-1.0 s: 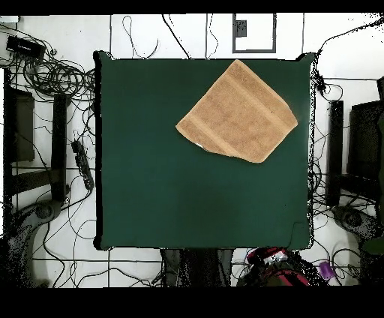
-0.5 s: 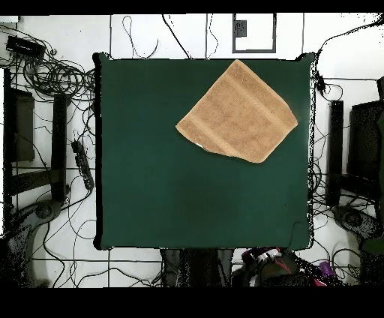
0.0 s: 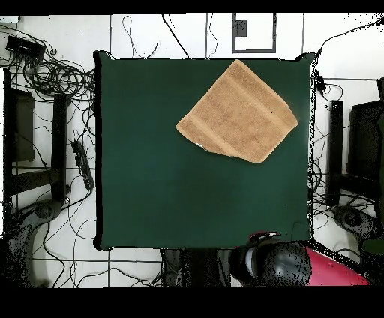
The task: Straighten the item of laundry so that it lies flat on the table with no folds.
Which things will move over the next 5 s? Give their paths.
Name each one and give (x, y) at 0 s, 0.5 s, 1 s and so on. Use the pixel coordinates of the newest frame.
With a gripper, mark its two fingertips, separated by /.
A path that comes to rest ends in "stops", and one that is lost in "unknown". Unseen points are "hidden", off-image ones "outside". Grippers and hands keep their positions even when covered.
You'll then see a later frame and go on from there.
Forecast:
gripper: (269, 243)/(272, 259) (265, 231)/(267, 247) (262, 221)/(262, 236) (259, 213)/(258, 227) (260, 212)/(258, 226) (263, 209)/(262, 222) (265, 208)/(263, 220) (264, 211)/(262, 223) (266, 214)/(263, 225) (277, 211)/(273, 222) (291, 196)/(287, 207)

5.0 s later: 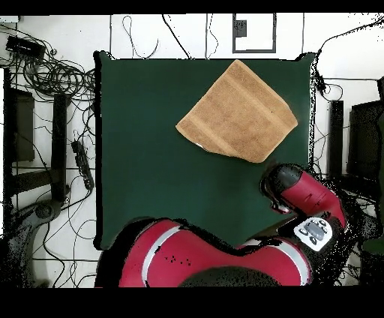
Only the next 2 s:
gripper: (288, 199)/(285, 210) (294, 186)/(289, 196) (289, 180)/(282, 189) (287, 175)/(279, 183) (282, 169)/(274, 176)

